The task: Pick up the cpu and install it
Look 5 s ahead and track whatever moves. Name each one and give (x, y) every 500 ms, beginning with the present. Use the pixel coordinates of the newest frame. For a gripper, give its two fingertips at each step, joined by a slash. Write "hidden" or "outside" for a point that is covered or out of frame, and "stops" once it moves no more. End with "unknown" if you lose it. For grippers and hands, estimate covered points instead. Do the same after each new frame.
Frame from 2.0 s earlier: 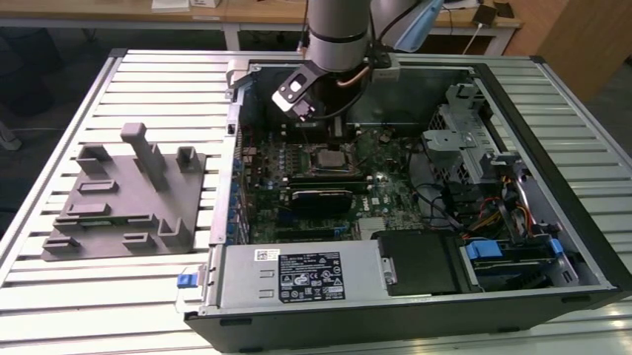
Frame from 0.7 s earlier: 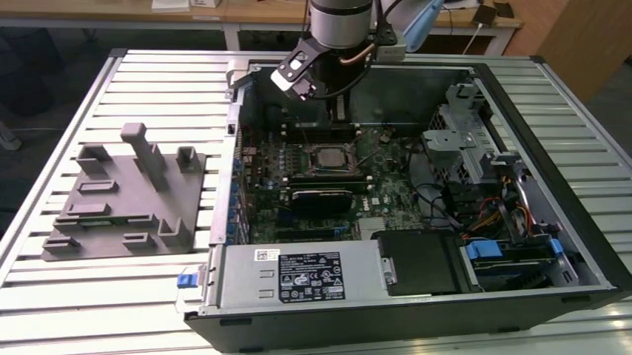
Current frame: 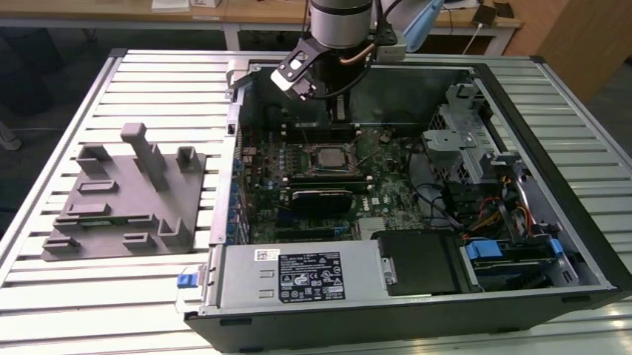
gripper: (335, 140)/(335, 139) (335, 139)/(335, 139) (335, 136)/(335, 136) (335, 134)/(335, 134) (339, 134)/(339, 134) (348, 134)/(348, 134) (358, 134)/(358, 134) (368, 134)/(368, 134) (378, 134)/(378, 133) (385, 134)/(385, 133) (386, 135)/(386, 135)

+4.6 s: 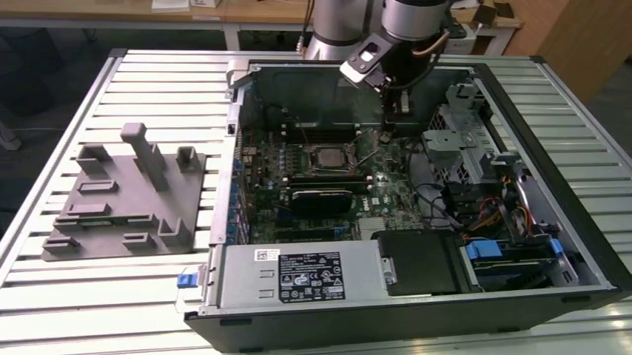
metal CPU socket load plate: (366, 155) (366, 155) (366, 155) (366, 155) (366, 155) (366, 155) (366, 154) (364, 151) (361, 148) (357, 147) (353, 146)
gripper: (385, 134)/(385, 134) (386, 136)/(386, 136) (387, 139)/(387, 139) (386, 142)/(386, 142) (385, 145)/(385, 145) (384, 146)/(384, 146) (380, 146)/(380, 146) (374, 146)/(374, 146) (367, 147)/(367, 146) (361, 147)/(361, 147) (360, 147)/(360, 147)

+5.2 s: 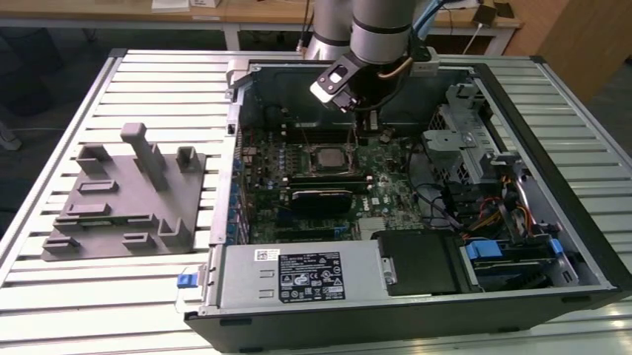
metal CPU socket load plate: (352, 145) (343, 147) (334, 154) stops
gripper: (360, 147)/(360, 147) (355, 148)/(355, 148) (354, 148)/(354, 148) (352, 148)/(352, 148) (347, 149)/(347, 149) (346, 151)/(346, 151) (344, 153)/(344, 152) (342, 154)/(342, 154) (339, 155)/(339, 155) (333, 156)/(333, 156) (333, 156)/(333, 156)

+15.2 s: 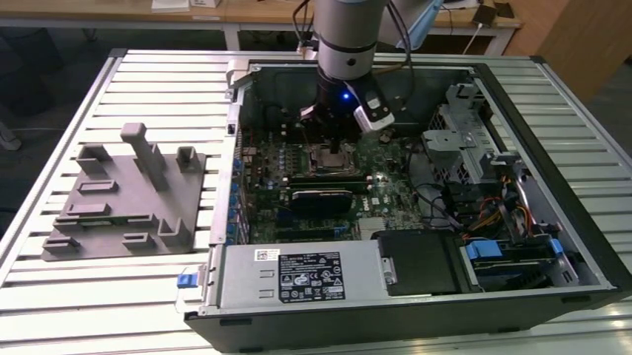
gripper: (334, 154)/(333, 154) (333, 155)/(333, 155) (328, 155)/(328, 155) (325, 156)/(325, 156) (323, 157)/(322, 157) (320, 157)/(320, 157) stops

